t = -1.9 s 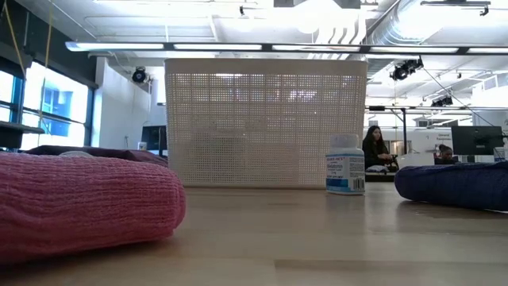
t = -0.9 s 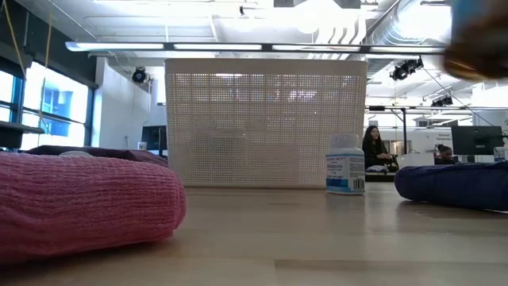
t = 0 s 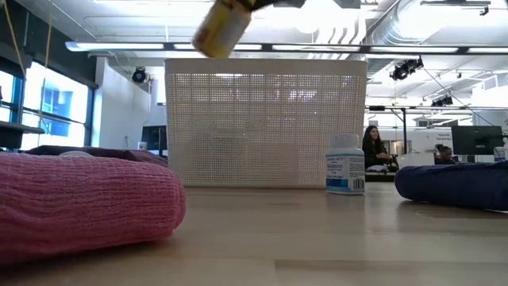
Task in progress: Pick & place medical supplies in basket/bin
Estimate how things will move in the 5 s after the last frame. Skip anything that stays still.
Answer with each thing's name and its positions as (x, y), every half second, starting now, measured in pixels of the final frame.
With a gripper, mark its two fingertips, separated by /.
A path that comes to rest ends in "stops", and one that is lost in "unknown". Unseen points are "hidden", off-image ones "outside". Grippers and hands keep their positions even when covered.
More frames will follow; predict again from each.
amber pill bottle with yellow label: (224, 25) (237, 76) hidden hidden hidden hidden (251, 103) hidden hidden hidden hidden
robot's right gripper: outside/(246, 8) (241, 51)/(253, 60) (254, 92)/(267, 97) (281, 81)/(292, 85) (266, 108)/(271, 111) (264, 90)/(269, 95) (277, 66)/(282, 69) (255, 117)/(259, 120) (251, 116)/(251, 116) (251, 111)/(251, 111) (258, 41)/(258, 41)

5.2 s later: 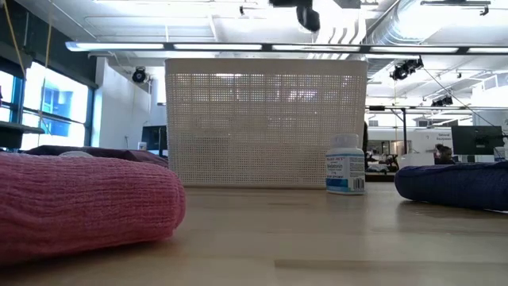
white gauze roll: (75, 170) (75, 170) (75, 170) (75, 170) (78, 165) (95, 141) (126, 98) (208, 13) (245, 44) hidden hidden
robot's left gripper: outside (126, 27)/(106, 15) (119, 91)/(95, 86) (100, 141)/(49, 137) (95, 169)/(42, 170) (96, 176)/(54, 179) (112, 116)/(90, 108) (220, 12)/(214, 7) (230, 72)/(229, 73) (222, 113)/(220, 116) (217, 114)/(214, 117)
robot's right gripper: (269, 3)/(269, 4) outside outside outside outside outside outside outside outside outside outside

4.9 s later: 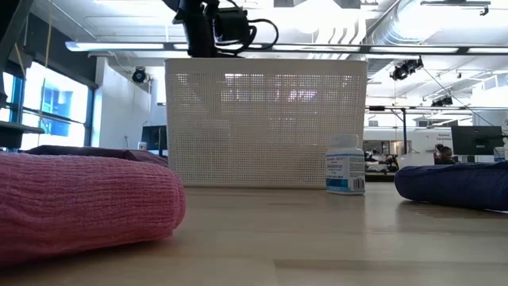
navy blue bandage roll: (456, 186) (456, 186) (456, 186) (456, 186) (452, 187) (454, 186) (456, 186) (456, 186) (456, 186) (416, 133) (365, 67)
robot's left gripper: (220, 115)/(217, 117) (215, 85)/(217, 85) (233, 5)/outside outside outside outside outside outside outside outside outside
robot's right gripper: outside outside (423, 24)/(433, 47) (452, 135)/(469, 154) (425, 167)/(439, 184) (415, 136)/(426, 157) (354, 92)/(360, 119) (423, 124)/(427, 134) (421, 170)/(435, 179) (431, 204)/(444, 206) (450, 181)/(451, 183)

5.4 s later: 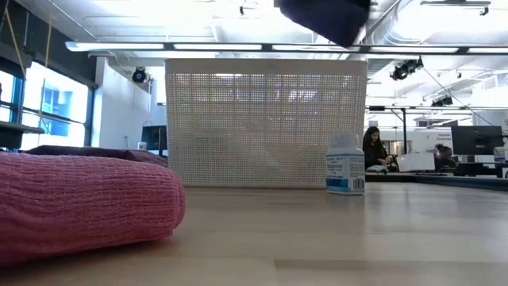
navy blue bandage roll: (325, 14) (263, 21) hidden hidden hidden hidden hidden hidden hidden hidden hidden
robot's left gripper: outside outside outside outside outside outside outside outside outside (68, 53)/outside (63, 167)/(111, 144)
robot's right gripper: (301, 13)/(303, 23) (246, 1)/(249, 7) (242, 65)/(244, 68) (232, 102)/(235, 104) (263, 121)/(266, 123) (265, 91)/(272, 100) outside/(308, 10) outside outside outside outside

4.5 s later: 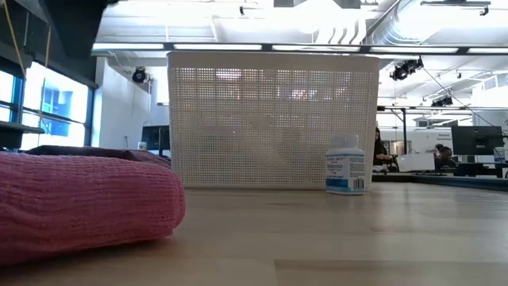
pink bandage roll: (86, 205) (86, 205) (84, 203) (137, 154) (190, 106) (243, 57) hidden hidden hidden hidden hidden
robot's left gripper: (68, 53)/outside (63, 167)/(111, 144) outside (188, 18)/outside outside (236, 64)/(238, 62) (208, 122)/(206, 122) (206, 121)/(206, 120) (246, 95)/(247, 90) (242, 118)/(247, 122) (250, 75)/(256, 76)

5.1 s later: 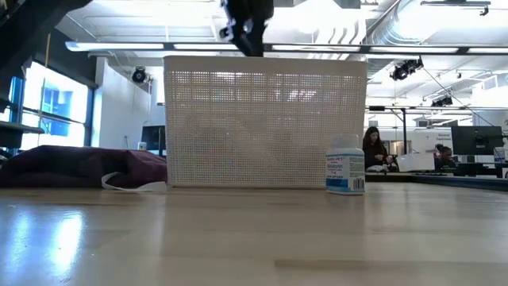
robot's left gripper: (254, 64)/(261, 63) (276, 14)/outside outside outside outside outside outside outside outside outside outside

